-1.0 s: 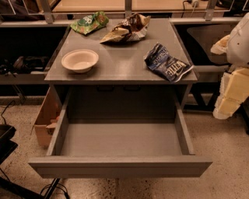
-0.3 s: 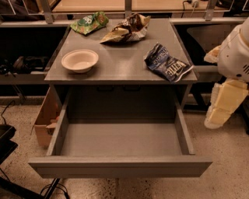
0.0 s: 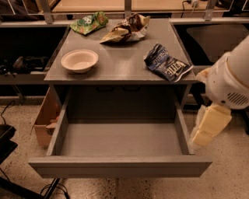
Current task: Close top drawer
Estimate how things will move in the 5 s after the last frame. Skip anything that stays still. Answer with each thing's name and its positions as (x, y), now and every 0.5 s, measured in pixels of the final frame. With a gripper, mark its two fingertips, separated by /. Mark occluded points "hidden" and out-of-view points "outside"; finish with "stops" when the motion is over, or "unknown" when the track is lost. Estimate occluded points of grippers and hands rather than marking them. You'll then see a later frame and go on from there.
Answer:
gray top drawer: (121, 135) (121, 135) (121, 135) (121, 135) (121, 135) (121, 127) (121, 127) (122, 120) (122, 114) (121, 111) (121, 106)
robot gripper with yellow fingers: (198, 77)/(195, 145) (180, 115)/(171, 175) (167, 164)/(157, 197) (161, 190)/(158, 197) (153, 195)/(156, 197) (149, 177)/(152, 182) (147, 173)/(149, 177) (146, 166)/(148, 171) (146, 159)/(148, 164) (150, 144)/(152, 149) (153, 129)/(155, 133)

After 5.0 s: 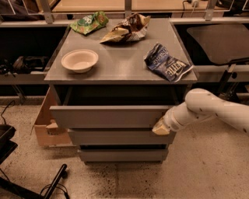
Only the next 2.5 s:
robot gripper with yellow fingers: (153, 129)/(155, 133) (153, 123)/(155, 127) (153, 115)/(155, 119) (156, 124)/(158, 128) (160, 133)/(161, 138) (162, 139)/(163, 144)

